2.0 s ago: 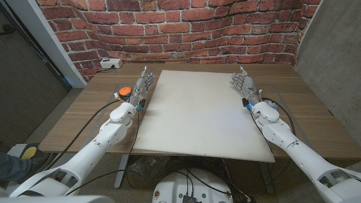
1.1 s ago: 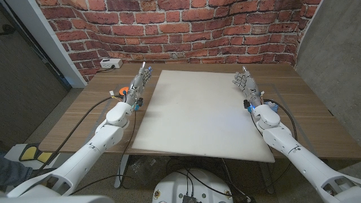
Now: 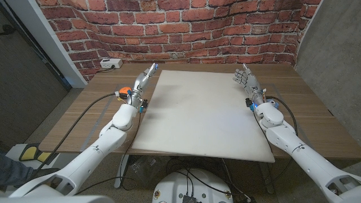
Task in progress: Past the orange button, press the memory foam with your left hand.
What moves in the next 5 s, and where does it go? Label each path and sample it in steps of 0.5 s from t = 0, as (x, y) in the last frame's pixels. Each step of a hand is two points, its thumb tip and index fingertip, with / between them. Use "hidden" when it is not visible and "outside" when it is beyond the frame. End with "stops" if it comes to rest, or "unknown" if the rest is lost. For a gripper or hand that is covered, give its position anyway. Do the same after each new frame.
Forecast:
left robot hand: (155, 64)/(157, 65) (160, 68)/(159, 65) (165, 70)/(162, 66) (171, 73)/(165, 67) (177, 78)/(170, 69) (184, 84)/(177, 73) (187, 88)/(181, 77) (189, 91)/(183, 81) (191, 94)/(186, 85) (193, 97)/(188, 90) (193, 100)/(188, 92)

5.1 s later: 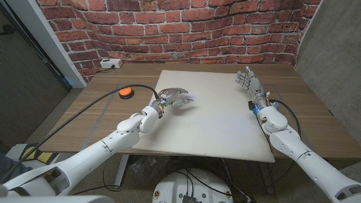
left robot hand: (193, 100)/(188, 92) (193, 103)/(188, 95) (193, 104)/(188, 97) (194, 106)/(189, 98) stops

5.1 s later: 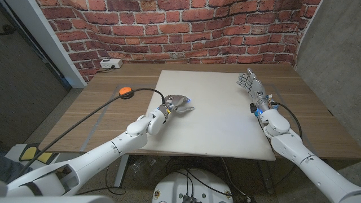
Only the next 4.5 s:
left robot hand: (194, 108)/(190, 100) (194, 106)/(189, 98) (192, 100)/(188, 93) (190, 93)/(185, 85) (187, 85)/(181, 78) (182, 79)/(177, 73) (177, 72)/(172, 68) (170, 69)/(167, 66) (161, 66)/(161, 65) (156, 65)/(157, 68)

